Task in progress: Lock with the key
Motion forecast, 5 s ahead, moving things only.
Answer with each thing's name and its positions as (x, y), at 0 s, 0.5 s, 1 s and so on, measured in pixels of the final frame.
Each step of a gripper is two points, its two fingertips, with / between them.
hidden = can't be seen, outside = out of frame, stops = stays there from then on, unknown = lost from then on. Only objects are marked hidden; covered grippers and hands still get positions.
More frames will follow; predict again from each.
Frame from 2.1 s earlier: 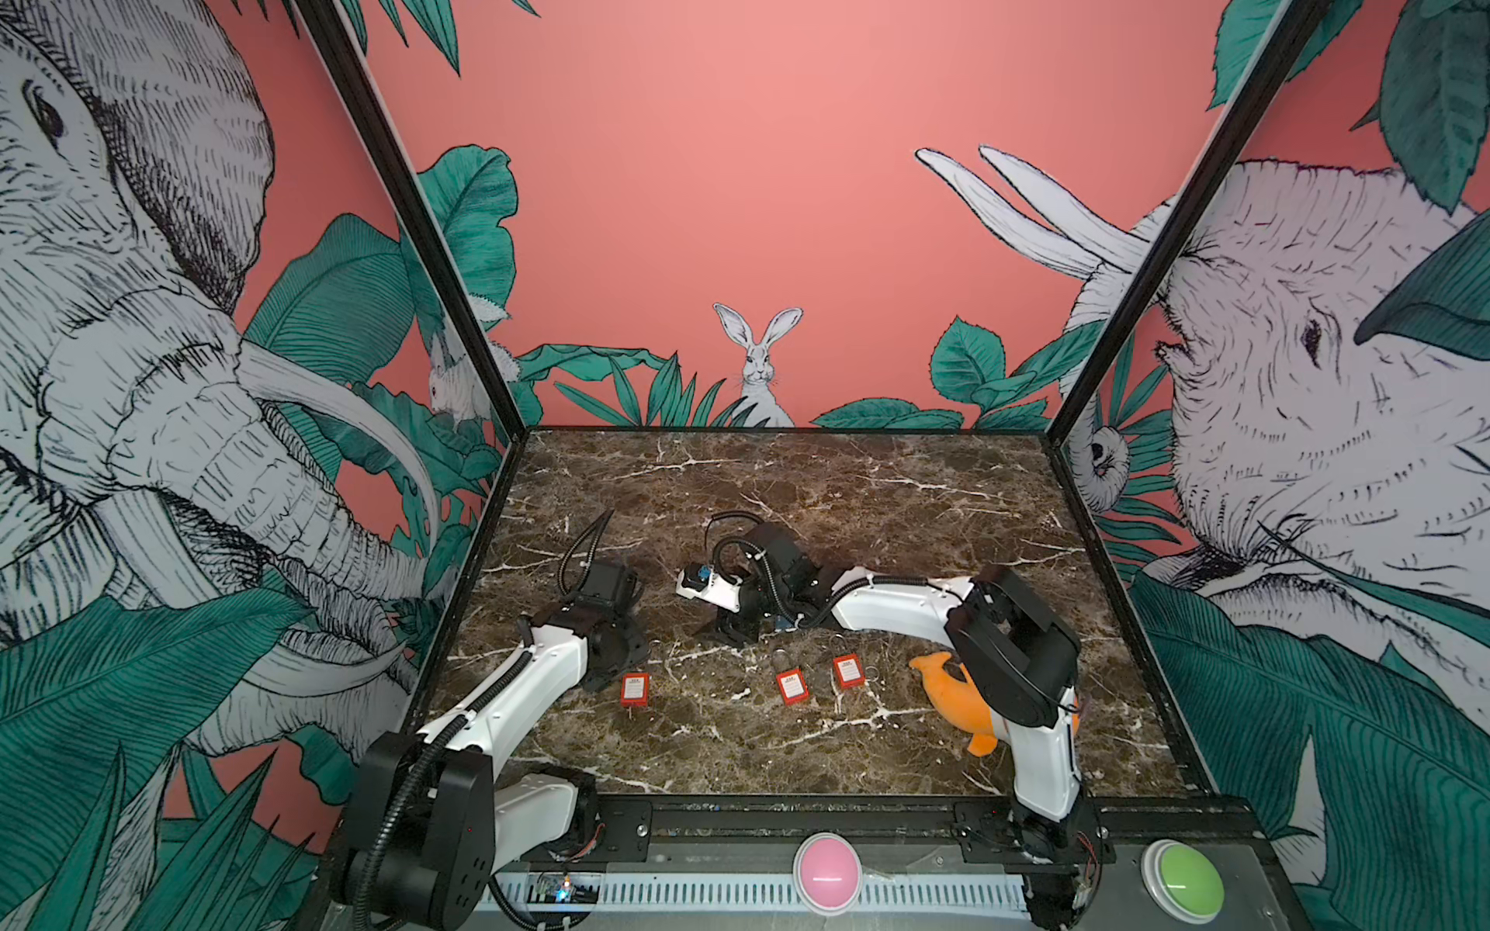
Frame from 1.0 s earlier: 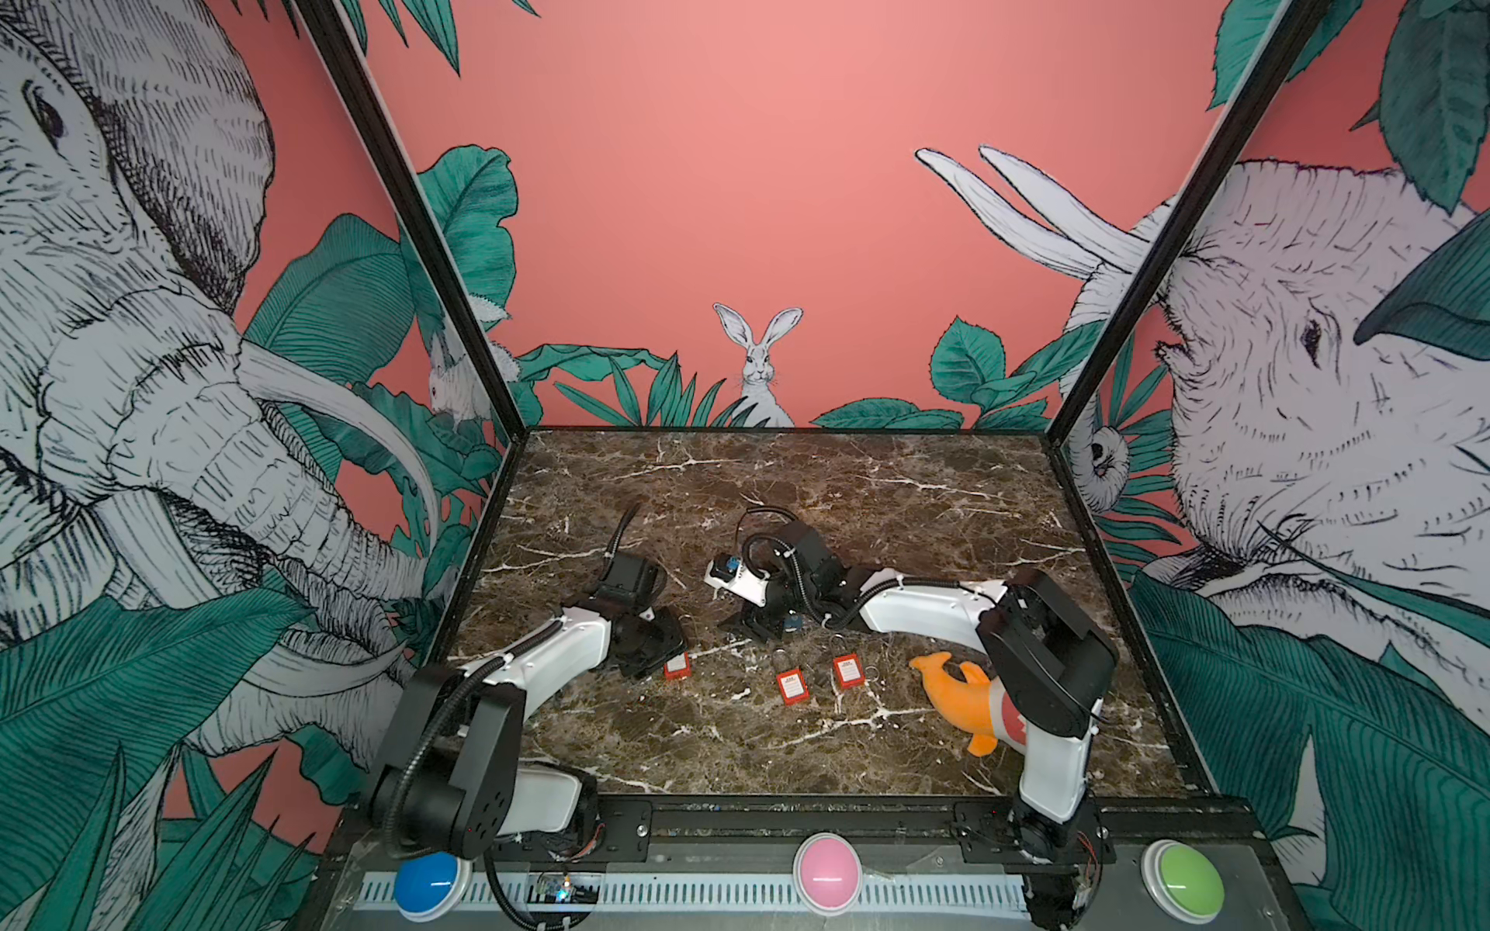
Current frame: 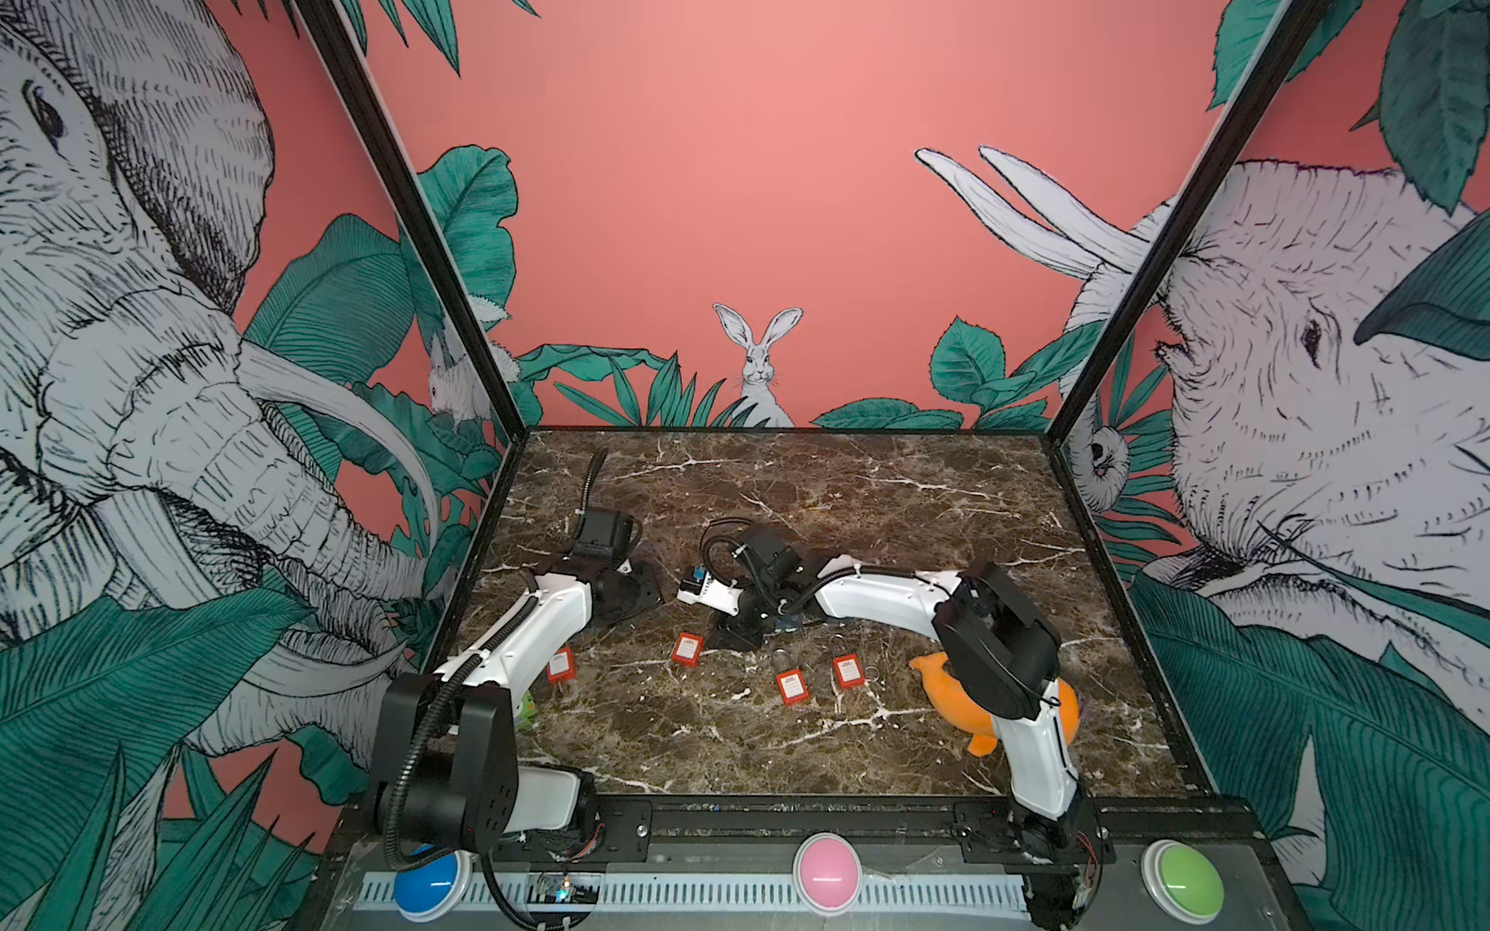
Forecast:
red padlock: (689, 647) (684, 644) (681, 643) (679, 644) (673, 645) hidden hidden hidden hidden hidden (747, 580)
left gripper: (645, 614)/(659, 600) (637, 618)/(651, 604) (621, 619)/(635, 605) (599, 619)/(613, 605) (585, 619)/(599, 605) (584, 619)/(598, 605) (586, 618)/(600, 604) (590, 616)/(604, 602) (596, 611)/(609, 595) (611, 601)/(622, 581) (626, 591)/(634, 566)
right gripper: (708, 645)/(717, 635) (698, 635)/(708, 627) (687, 633)/(698, 628) (674, 636)/(689, 636) (660, 644)/(680, 648) (681, 652)/(698, 659) (691, 654)/(707, 662) (690, 651)/(706, 660) (697, 643)/(712, 650) (720, 624)/(732, 622) (743, 605)/(752, 595)

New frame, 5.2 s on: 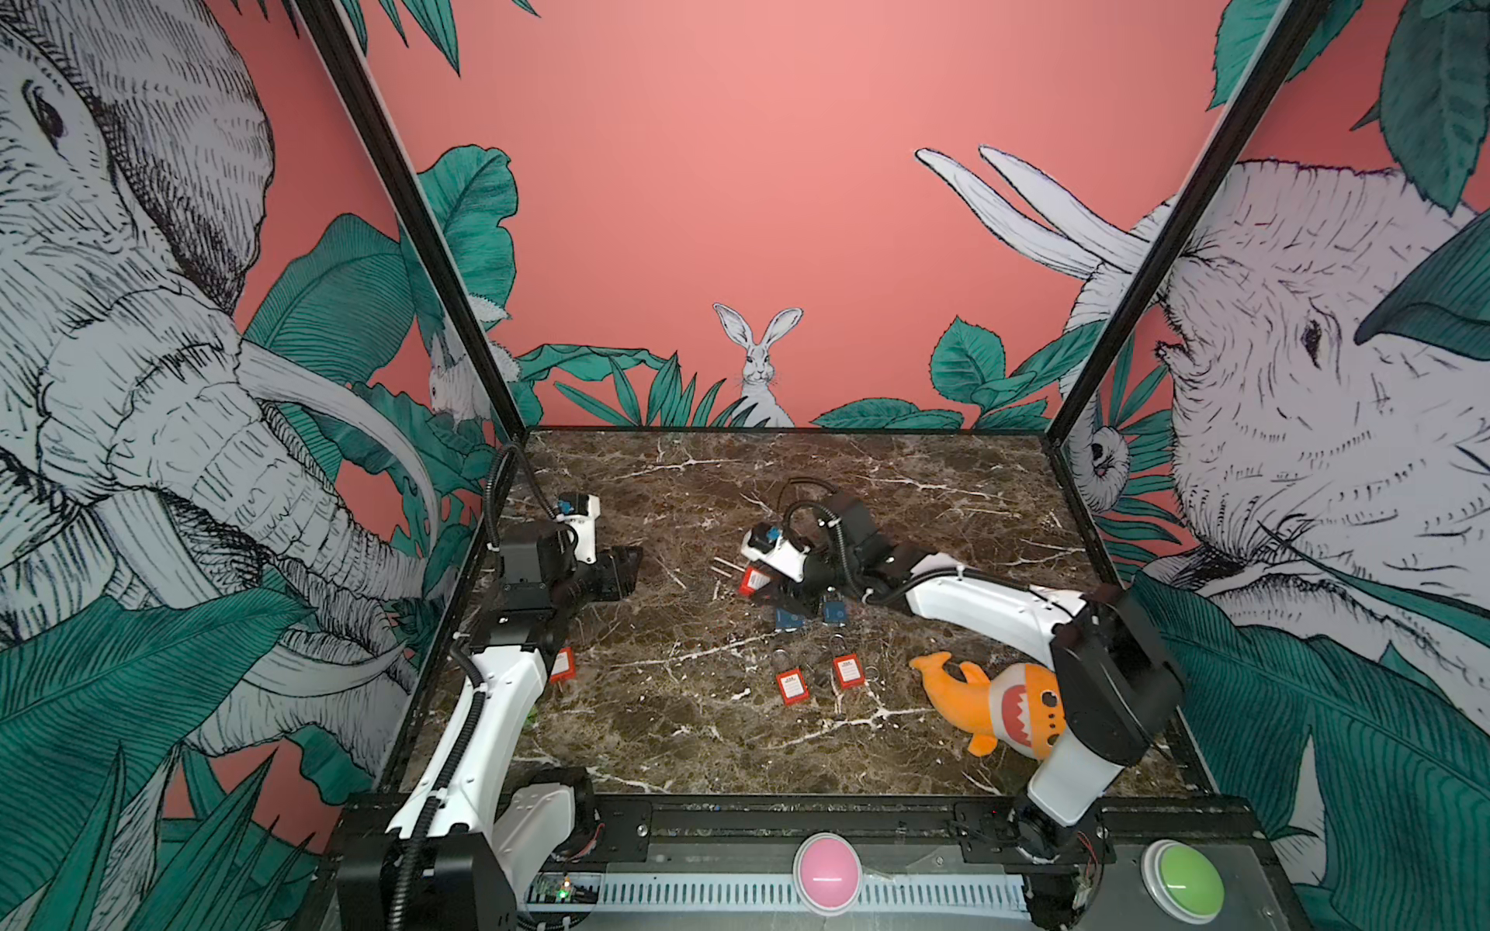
red padlock: (747, 580) (764, 584) (771, 589) (774, 592) (775, 594) (778, 592) (785, 589) (794, 577) (800, 584) stops
left gripper: (633, 587)/(640, 559) (705, 589)/(710, 580) (726, 594)/(729, 587) (734, 593)/(736, 586) (741, 592)/(743, 585) (748, 595)/(750, 587) (754, 598)/(757, 589) (761, 589)/(761, 580) (771, 592)/(771, 582) (781, 595)/(781, 583) (793, 589)/(793, 578)
right gripper: (754, 596)/(761, 582) (771, 598)/(775, 582) (775, 603)/(782, 584) (779, 606)/(786, 587) (780, 607)/(787, 589) (784, 605)/(790, 588) (794, 600)/(798, 584) (808, 589)/(812, 573) stops

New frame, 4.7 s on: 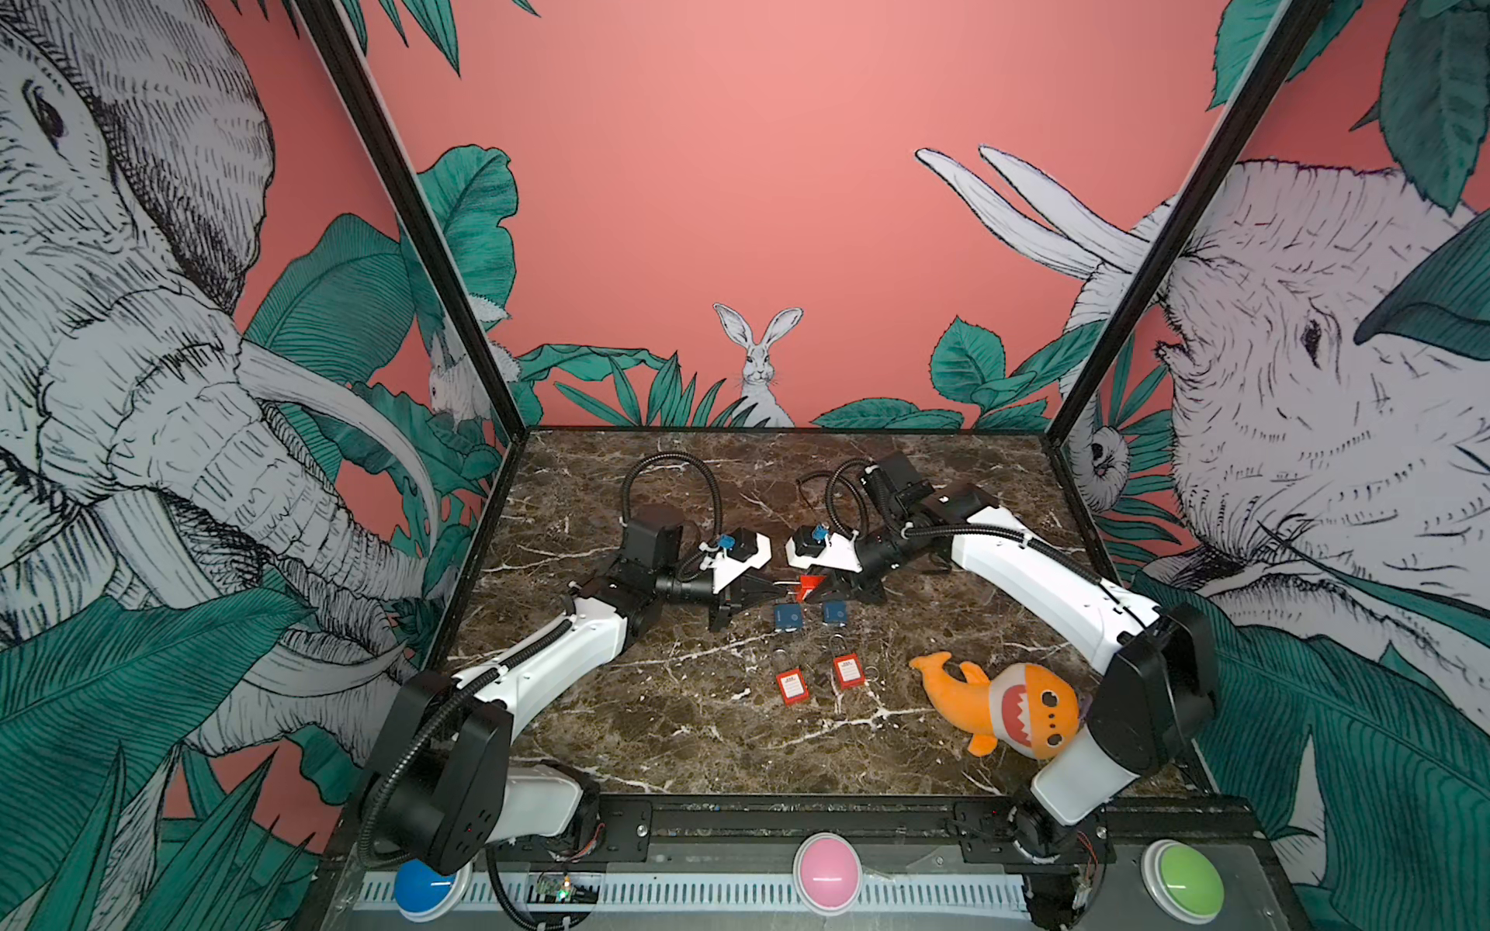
red padlock: (805, 587) (812, 580) (817, 577) (821, 575) (822, 575) (824, 575) (824, 577) (824, 583) (817, 584) (789, 592) (754, 605)
left gripper: (787, 594)/(787, 582) (796, 587)/(796, 575) (796, 583)/(796, 573) (796, 580)/(796, 571) (796, 580)/(796, 570) (798, 580)/(798, 570) (798, 583)/(798, 574) (798, 588)/(798, 579) (791, 587)/(791, 580) (765, 591)/(768, 584) (733, 599)/(739, 592)
right gripper: (812, 596)/(817, 582) (817, 591)/(822, 575) (835, 590)/(839, 575) (853, 589)/(856, 575) (851, 585)/(854, 573) (850, 584)/(852, 573) (848, 586)/(850, 574) (847, 592)/(850, 580) (857, 599)/(859, 587) (862, 603)/(865, 592) (867, 599)/(872, 589)

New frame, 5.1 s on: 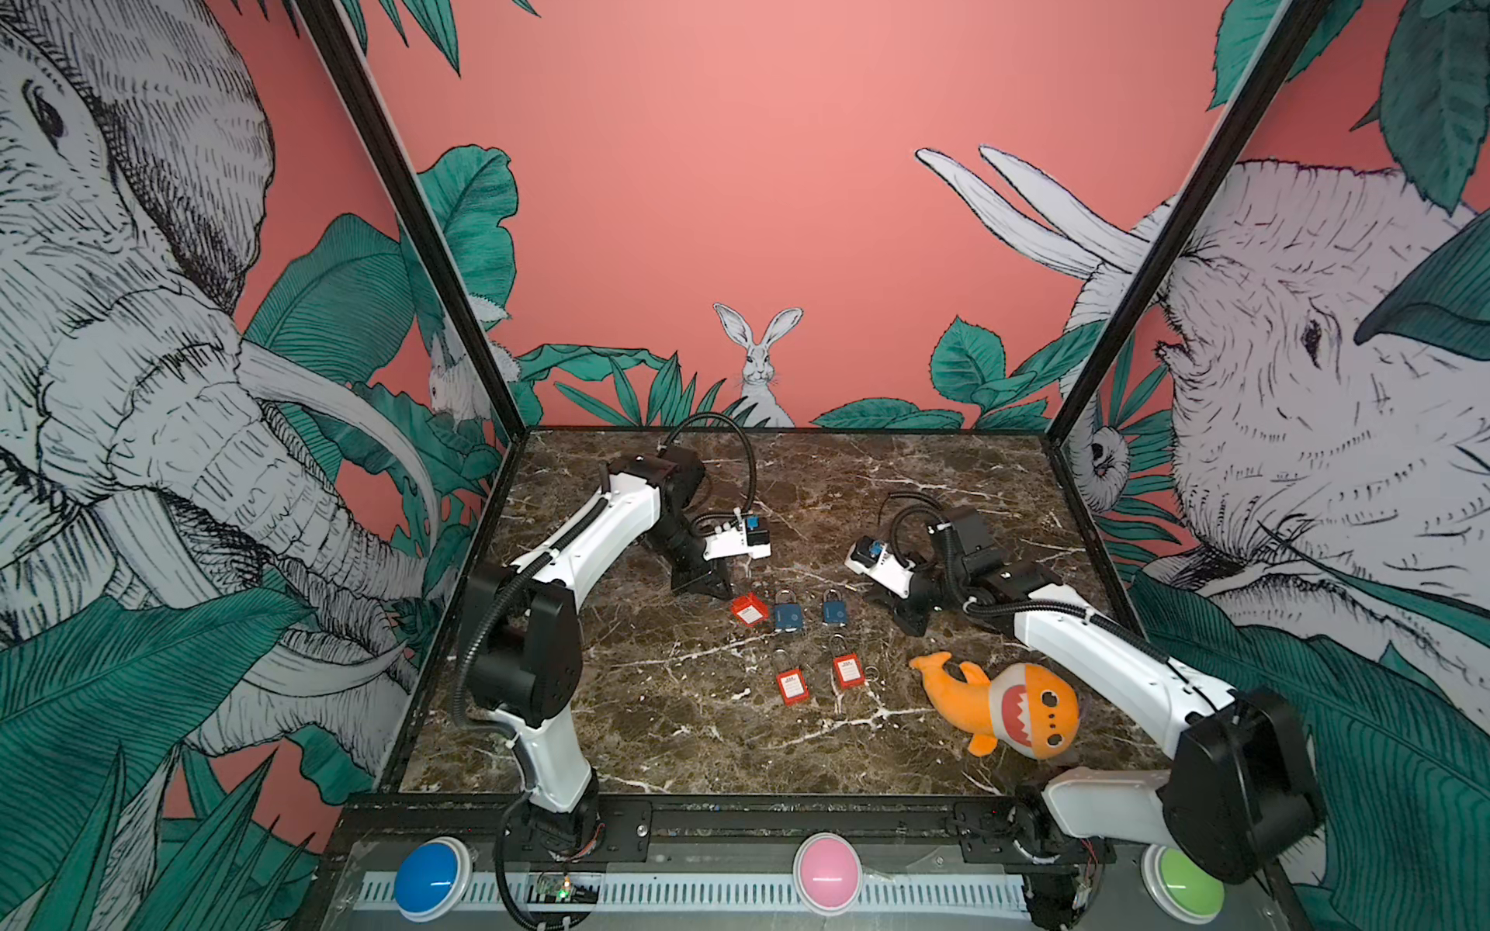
left gripper: (726, 600)/(733, 594) (724, 603)/(731, 598) (722, 607)/(731, 605) (722, 609)/(731, 607) (722, 608)/(731, 605) (724, 600)/(737, 598) (724, 596)/(740, 592) (726, 573)/(742, 569) (680, 557)/(696, 541) (651, 561)/(667, 531) (649, 564)/(662, 532)
right gripper: (868, 598)/(873, 589) (861, 605)/(866, 596) (854, 612)/(859, 603) (852, 613)/(857, 604) (846, 616)/(851, 607) (841, 621)/(846, 611) (827, 627)/(834, 618) (807, 619)/(814, 610) (768, 613)/(778, 603) (753, 618)/(763, 609) (749, 624)/(758, 615)

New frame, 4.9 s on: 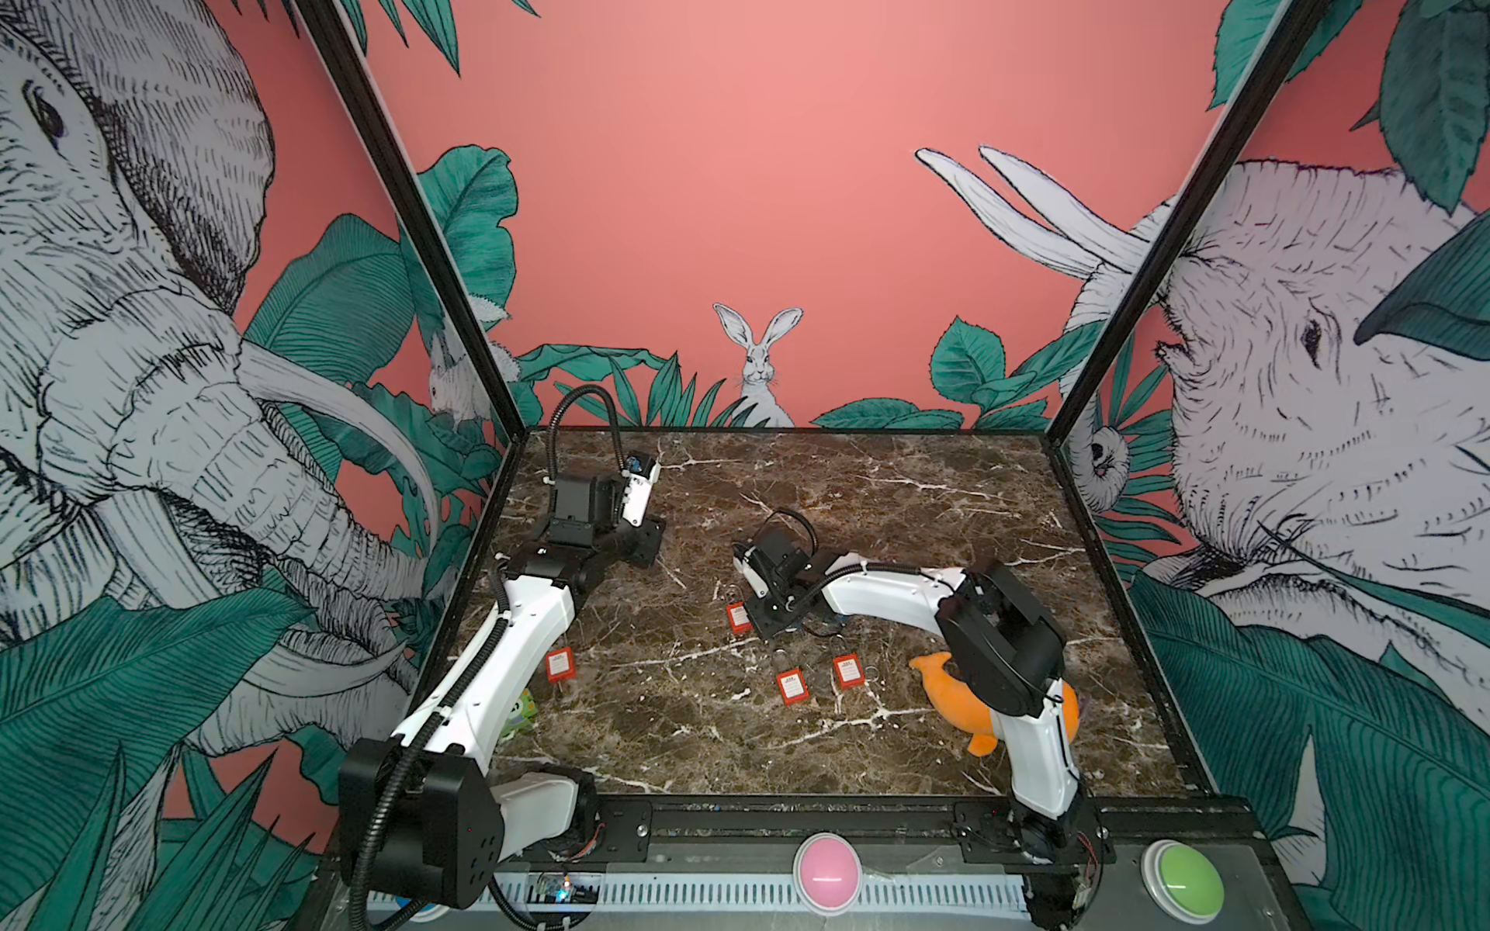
red padlock: (561, 663) (561, 663) (561, 663) (561, 663) (561, 663) (561, 666) (563, 663) (564, 663) (566, 659) (570, 663) (605, 656)
left gripper: (649, 563)/(663, 531) (645, 568)/(656, 535) (620, 600)/(636, 576) (596, 633)/(615, 617) (596, 637)/(615, 621) (598, 642)/(617, 626) (598, 638)/(617, 621) (619, 633)/(632, 611) (603, 624)/(612, 603) (610, 645)/(622, 626) (626, 642)/(640, 621)

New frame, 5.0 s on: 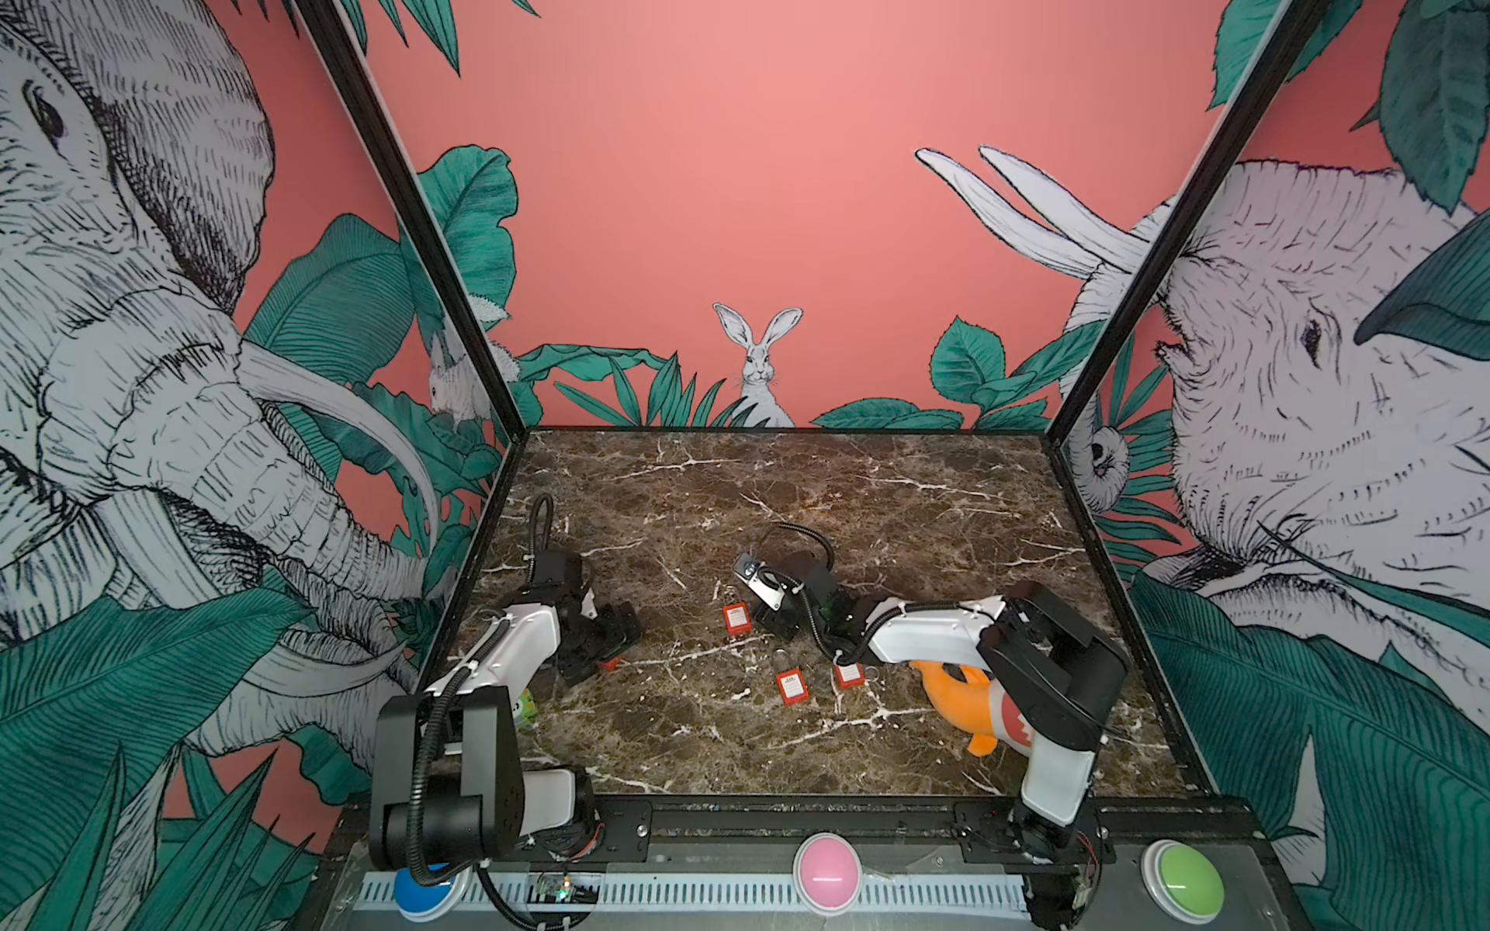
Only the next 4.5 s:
red padlock: (605, 656) (615, 641) (624, 626) (624, 628) (627, 638) (629, 645) (627, 645) (626, 645) (626, 645) (656, 606)
left gripper: (626, 642)/(640, 621) (611, 617)/(624, 597) (596, 591)/(608, 573) (613, 606)/(625, 591) (630, 617)/(642, 603) (642, 599)/(653, 585) (615, 598)/(627, 581) (589, 596)/(601, 577) (580, 591)/(589, 570) (603, 588)/(612, 559)
right gripper: (754, 619)/(764, 612) (724, 618)/(733, 610) (694, 617)/(703, 607) (676, 633)/(685, 624) (675, 652)/(684, 641) (676, 662)/(685, 650) (650, 667)/(660, 652) (624, 663)/(638, 645) (624, 661)/(638, 645) (657, 623)/(669, 606)

